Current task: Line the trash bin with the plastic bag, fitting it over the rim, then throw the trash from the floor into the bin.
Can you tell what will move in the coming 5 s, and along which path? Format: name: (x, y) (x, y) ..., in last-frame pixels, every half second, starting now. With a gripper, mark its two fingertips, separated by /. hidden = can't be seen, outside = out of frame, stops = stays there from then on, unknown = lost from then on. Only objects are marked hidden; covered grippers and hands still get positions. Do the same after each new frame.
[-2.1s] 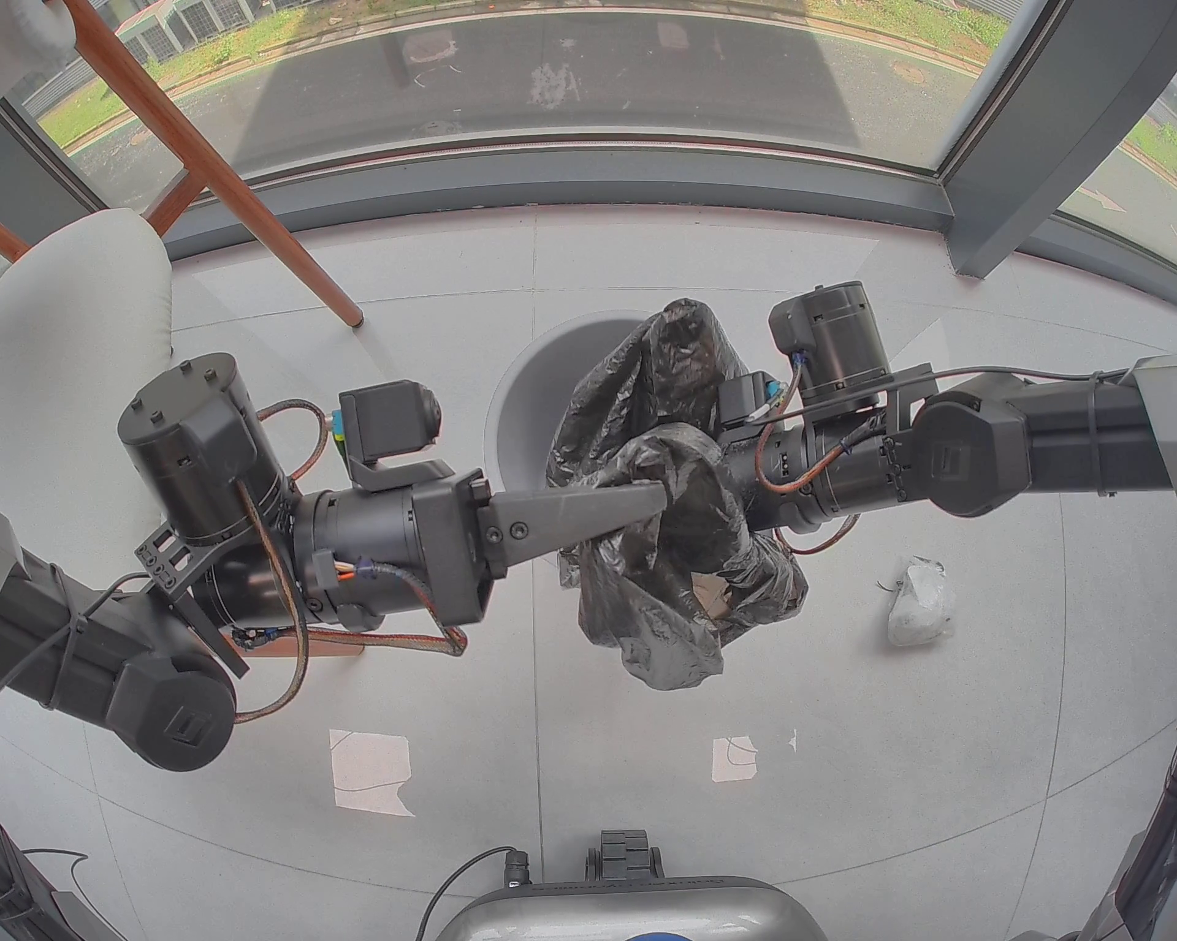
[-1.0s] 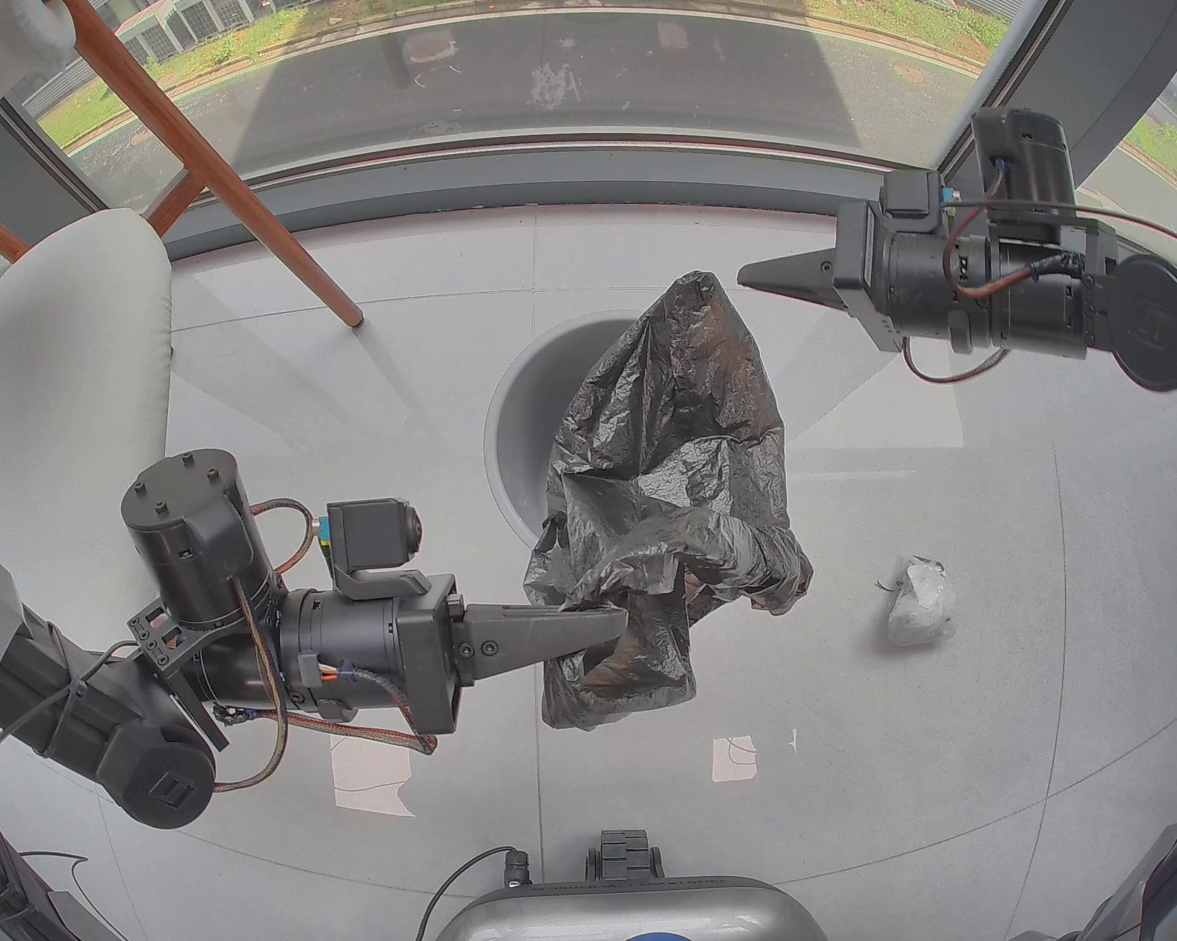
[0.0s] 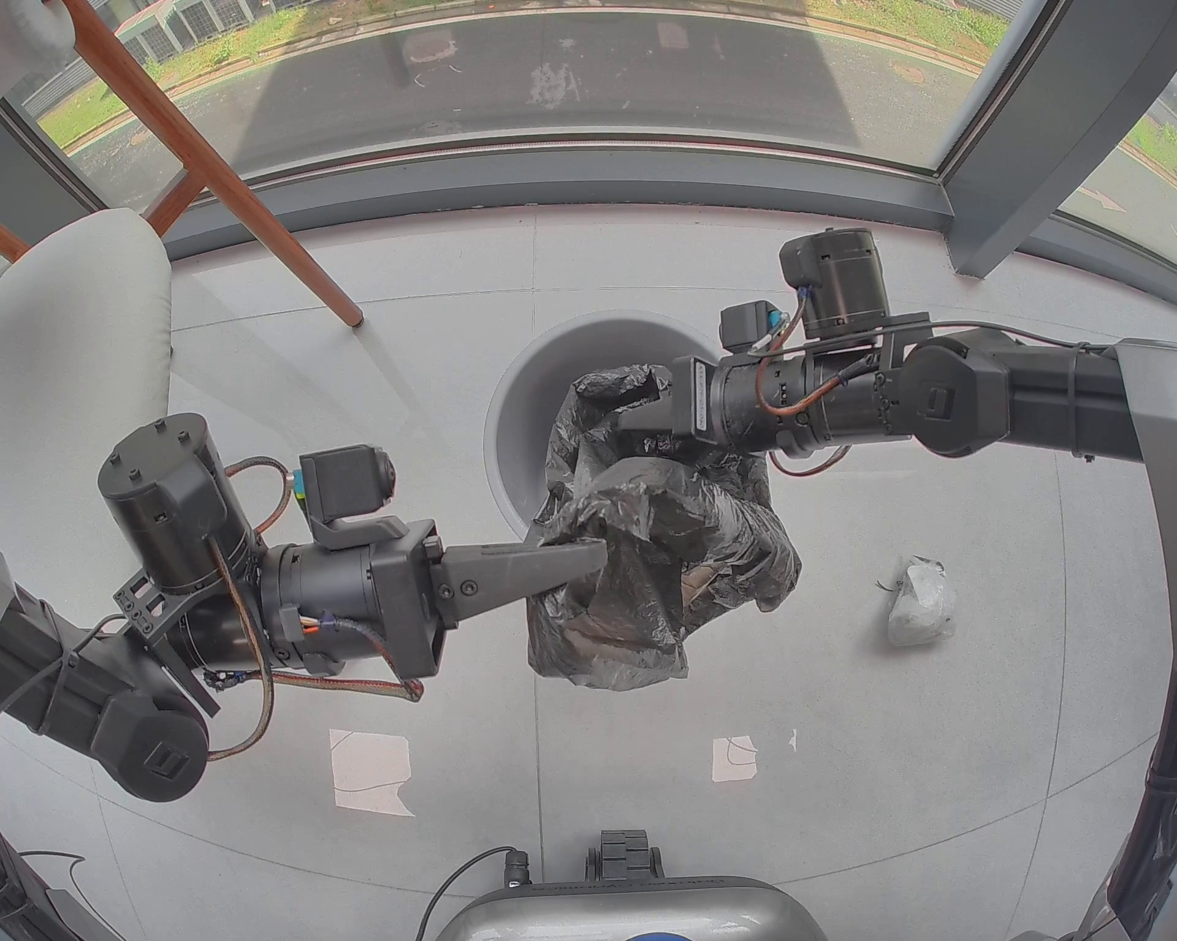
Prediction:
black plastic bag: (653, 527) (659, 495) (657, 478) (651, 465) (647, 426) (643, 426) stops
robot's left gripper: (598, 556)/(600, 557) (597, 499)/(599, 500) (603, 397)/(605, 398) (588, 346)/(590, 346) (562, 257)/(563, 256) (517, 257)/(520, 256) stops
robot's right gripper: (621, 418)/(624, 419) (643, 332)/(646, 333) (783, 283)/(786, 285) (812, 469)/(815, 469) (793, 436)/(796, 436) (788, 428)/(791, 429) (722, 366)/(794, 389) (678, 338)/(750, 361) (651, 313)/(723, 346) (653, 339)/(728, 370) (665, 362)/(682, 367)

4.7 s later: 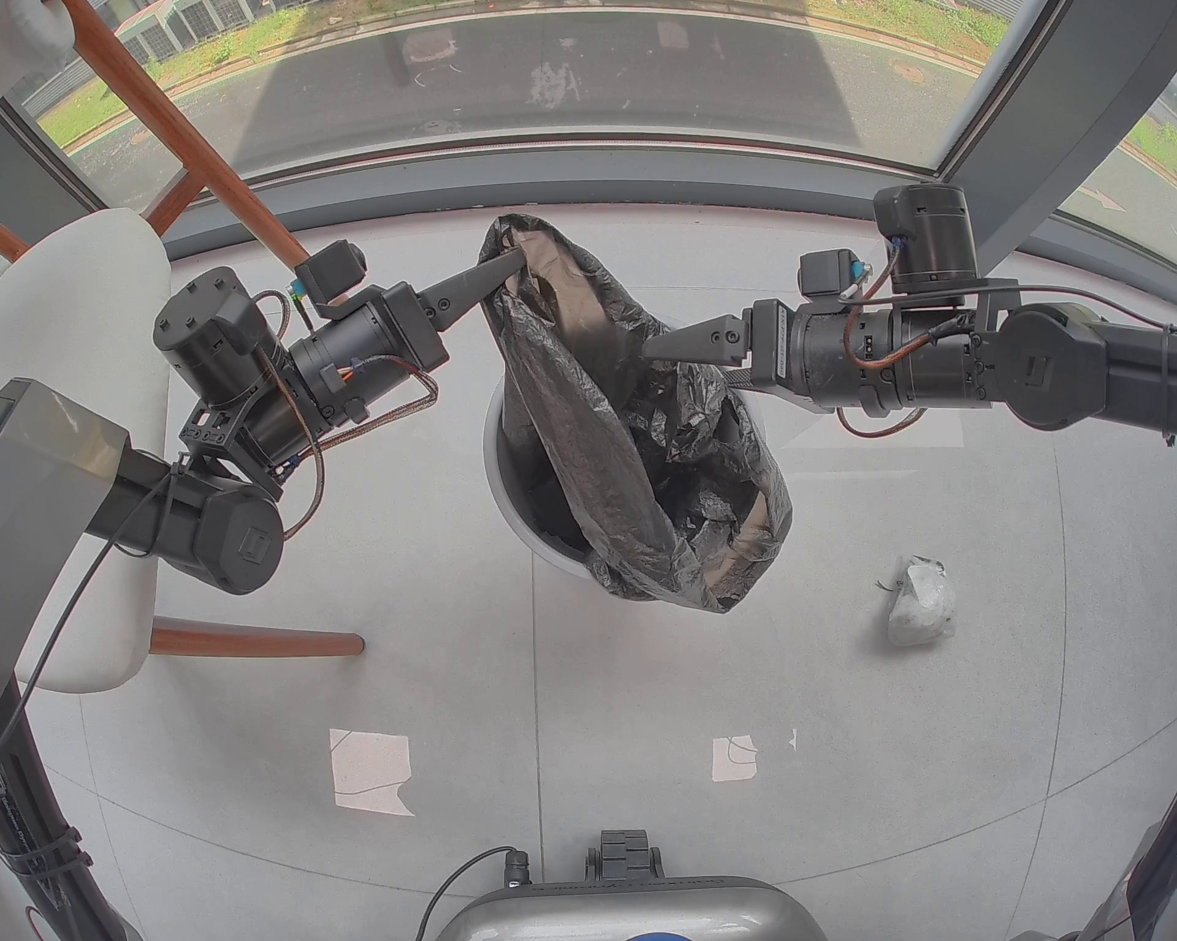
white chair with wooden legs: (96, 401) (96, 401) (96, 401) (96, 401) (96, 401) (96, 401) (96, 401) (91, 403) (77, 408) stops
robot's left gripper: (515, 261)/(517, 260) (516, 263)/(518, 263) (513, 253)/(515, 253) (543, 265)/(545, 265) (530, 277)/(532, 276) (521, 234)/(523, 234) (552, 262)/(554, 262) (477, 258)/(508, 252) (408, 294)/(447, 273) (474, 436)/(519, 399) (522, 455)/(574, 419)
robot's right gripper: (646, 347)/(721, 376) (671, 374)/(674, 375) (734, 295)/(737, 297) (756, 243)/(758, 245) (758, 271)/(761, 272) (771, 312)/(773, 314) (787, 321)/(789, 322) (789, 324)/(792, 326) (796, 321)/(799, 322) (792, 330)/(795, 332) (791, 345)/(794, 346)

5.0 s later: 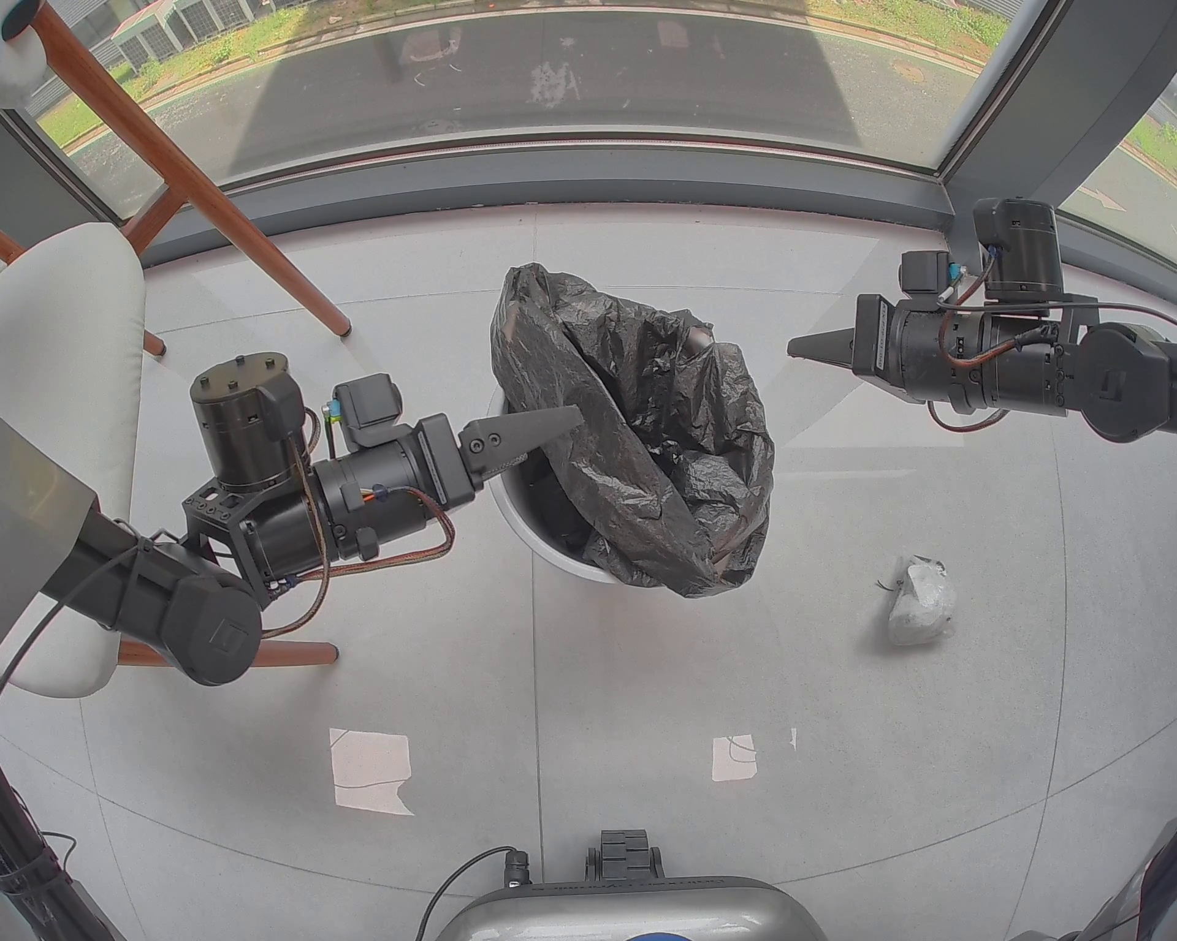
black plastic bag: (636, 430) (636, 430) (637, 431) (636, 434) (606, 437) (617, 449) stops
robot's left gripper: (522, 455)/(574, 419) (551, 469)/(611, 435) (559, 457)/(625, 425) (619, 426)/(622, 424) (486, 426)/(489, 424) (436, 492)/(474, 476) (390, 487)/(459, 456) (377, 460)/(434, 445) (408, 519)/(468, 542) (417, 533)/(474, 573) (416, 539)/(473, 582)
robot's right gripper: (791, 345)/(794, 346) (795, 345)/(798, 346) (794, 354)/(797, 356) (803, 353)/(806, 354) (810, 357)/(813, 358) (814, 367)/(817, 368) (897, 476)/(899, 477) (963, 618)/(1021, 627) (925, 603)/(984, 610) (908, 614)/(965, 618) (896, 598)/(952, 602)

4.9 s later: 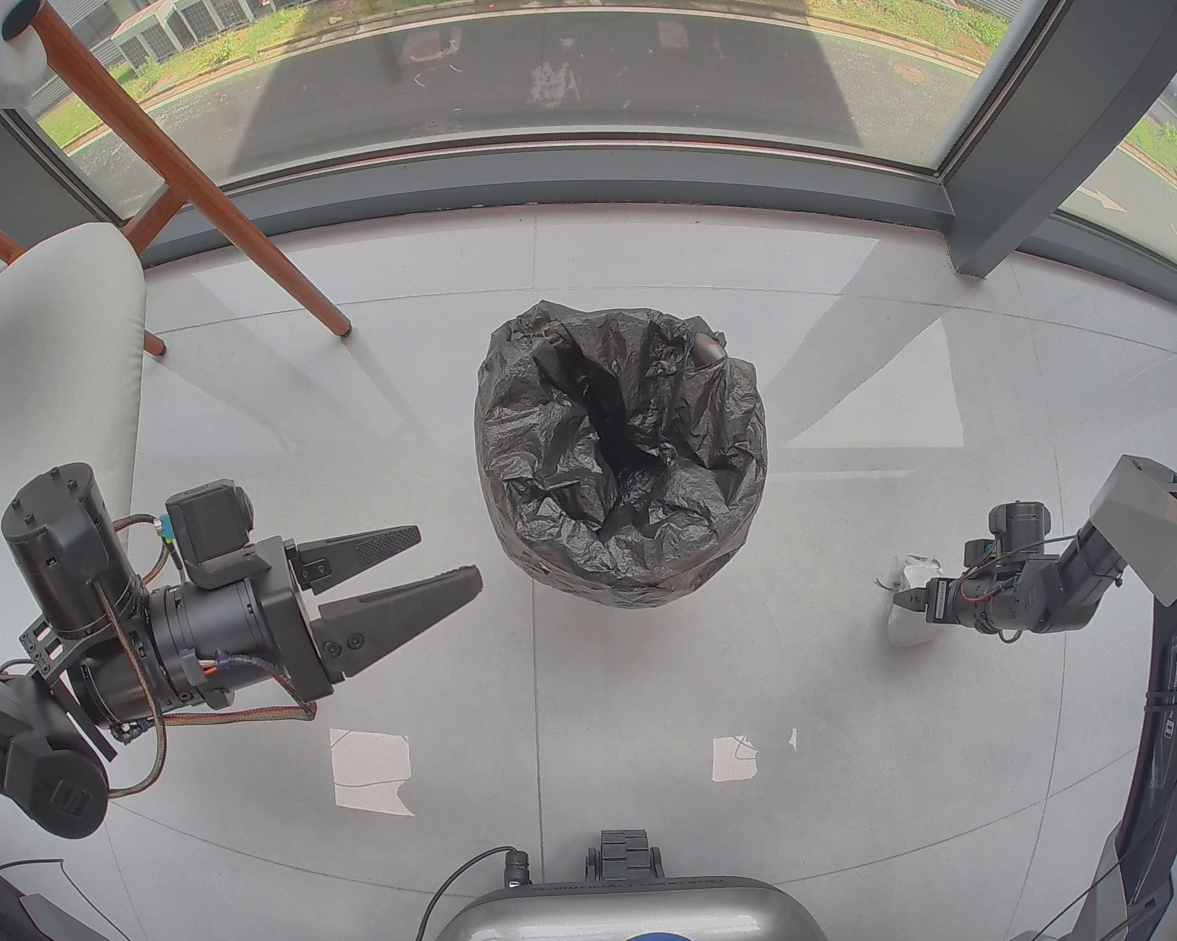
crumpled white trash: (916, 601) (932, 568) (948, 534) (861, 367) (762, 333) (680, 414) (614, 478) stops
robot's left gripper: (417, 537)/(474, 580) (415, 540)/(472, 582) (413, 538)/(471, 579) (414, 533)/(466, 598) (396, 524)/(444, 600) (372, 542)/(418, 618) (308, 594)/(343, 705) (151, 644)/(194, 746) (95, 789)/(178, 845) (82, 795)/(168, 850) (59, 791)/(144, 836)
robot's right gripper: (899, 599)/(955, 603) (898, 607)/(936, 610) (937, 559)/(950, 561) (882, 342)/(897, 346) (688, 273)/(712, 275) (679, 317)/(762, 321) (959, 513)/(1027, 490) (1130, 698)/outside (1134, 748)/outside (1106, 780)/(1169, 743) (1126, 766)/outside

